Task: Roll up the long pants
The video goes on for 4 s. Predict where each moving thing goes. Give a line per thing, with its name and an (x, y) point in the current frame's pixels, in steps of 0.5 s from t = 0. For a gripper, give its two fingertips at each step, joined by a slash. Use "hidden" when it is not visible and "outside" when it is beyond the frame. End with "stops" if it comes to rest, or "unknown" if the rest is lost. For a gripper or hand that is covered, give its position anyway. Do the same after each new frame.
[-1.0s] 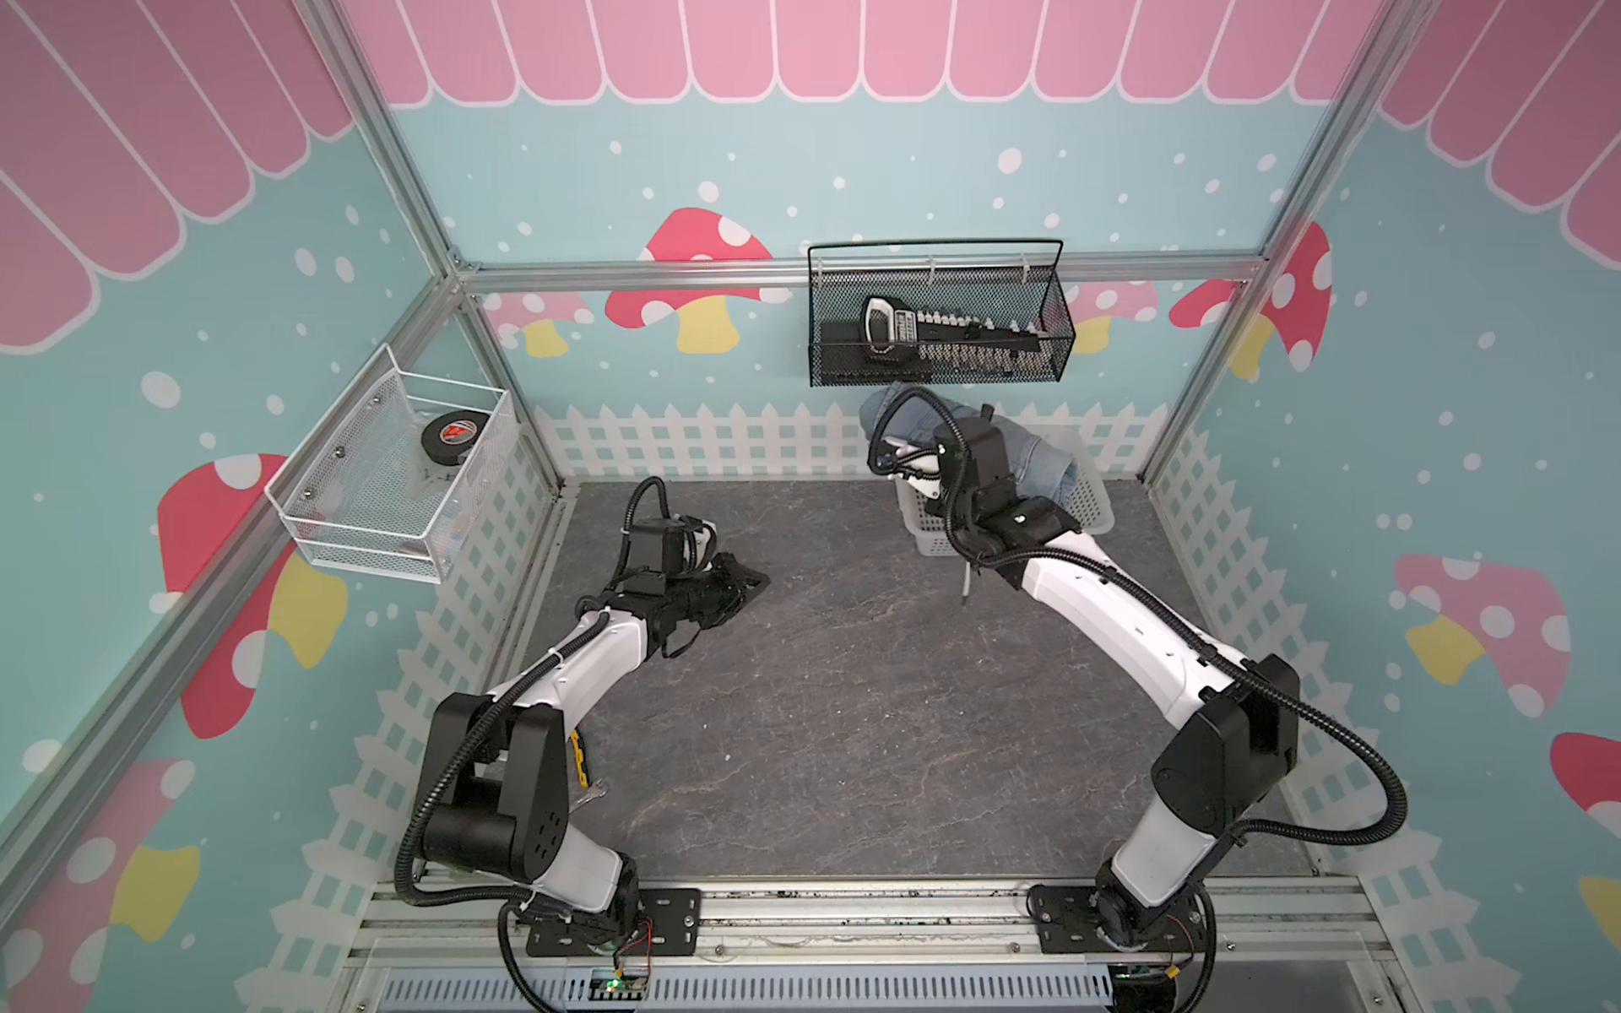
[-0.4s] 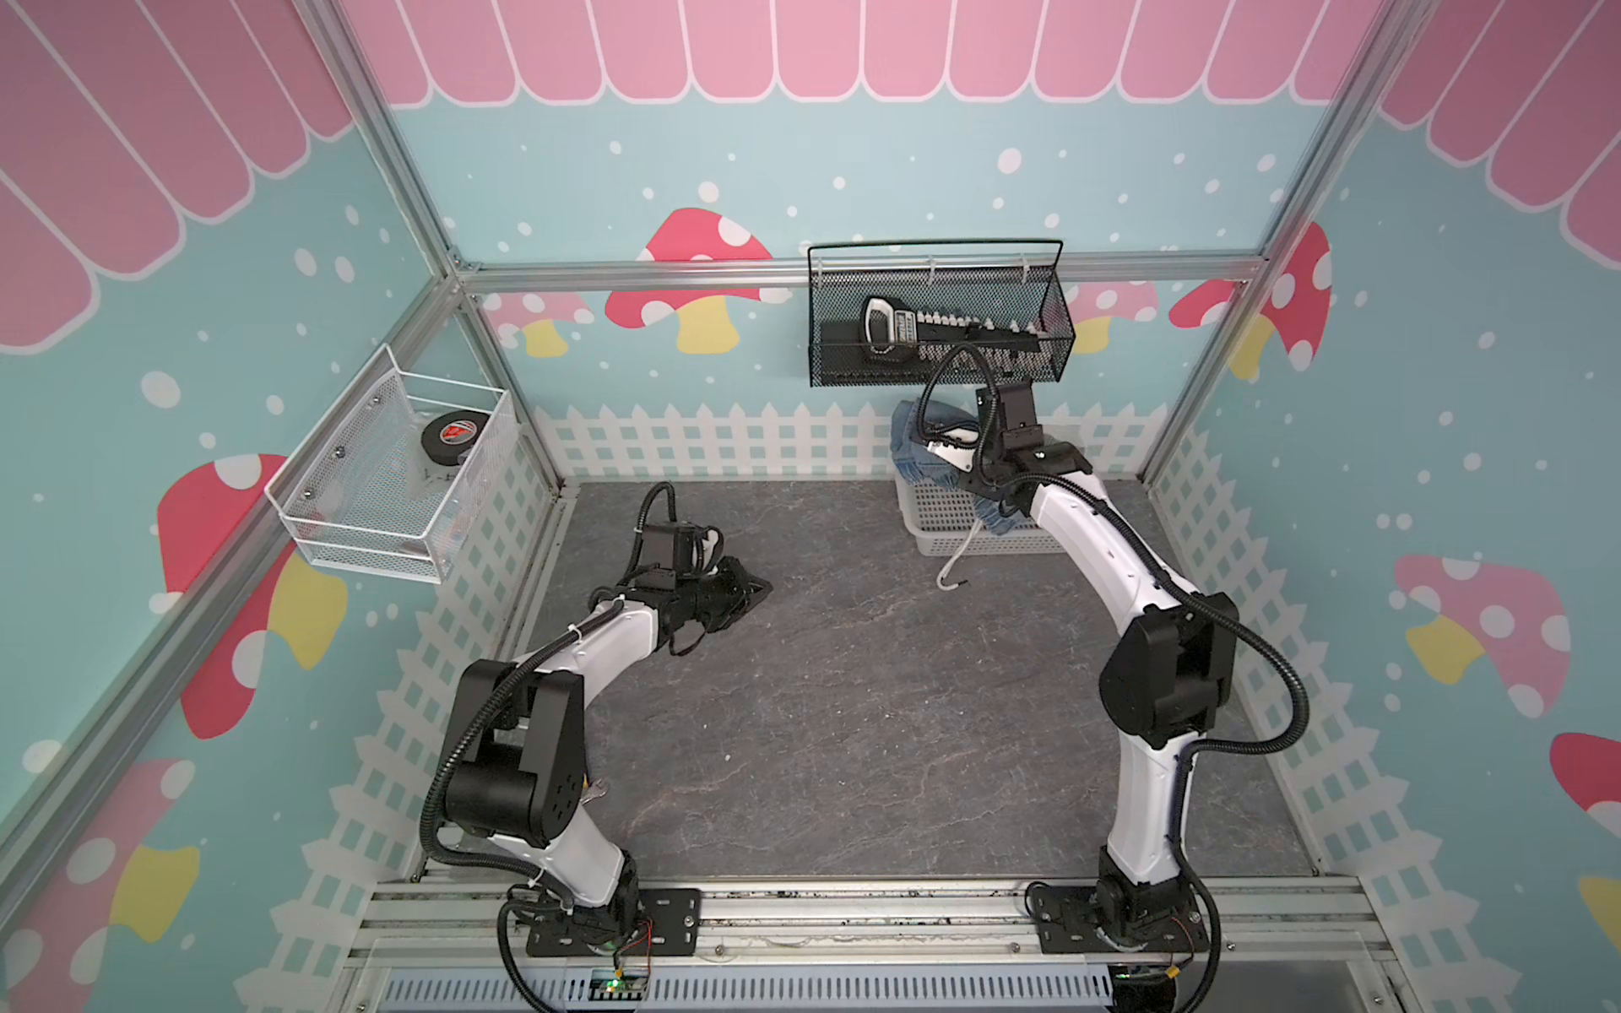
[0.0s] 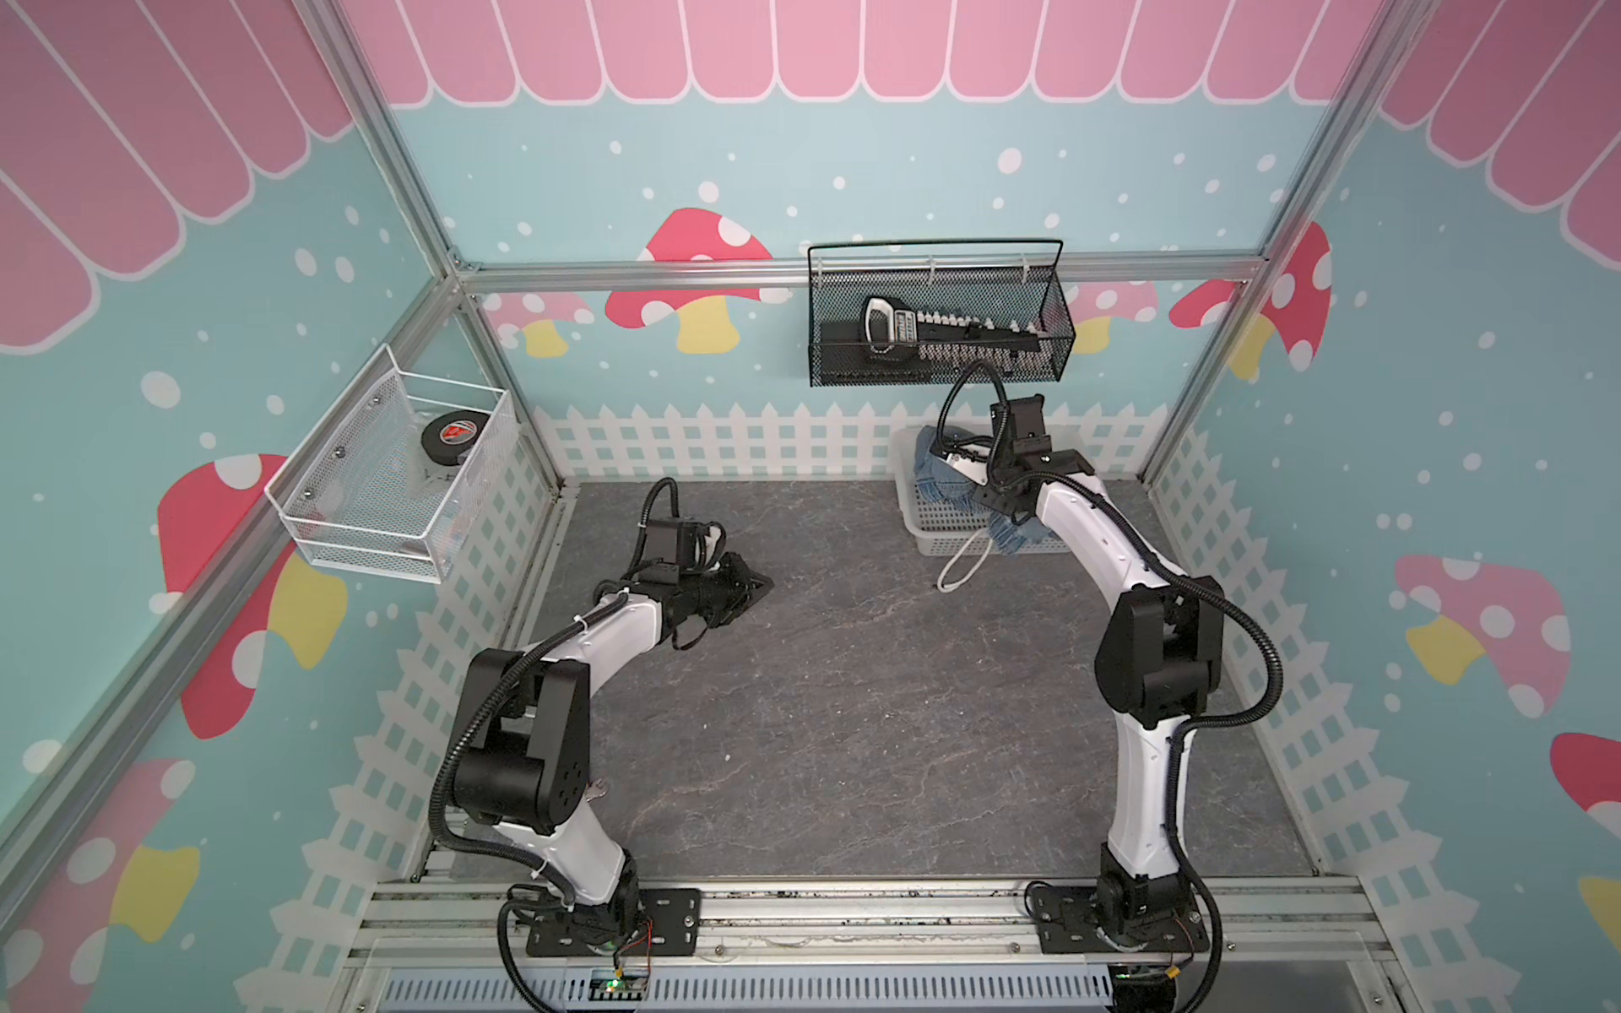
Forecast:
robot's left gripper: (768, 587)/(771, 584) (772, 586)/(775, 582) (775, 585)/(778, 582) (714, 566)/(729, 556) (606, 618)/(636, 606) (603, 589)/(640, 578) (615, 608)/(675, 598) stops
robot's right gripper: (987, 480)/(996, 467) (983, 476)/(993, 461) (986, 446)/(1019, 416) (1043, 545)/(1103, 538) (1072, 630)/(1127, 638) (1060, 616)/(1122, 627) (1060, 606)/(1122, 617) stops

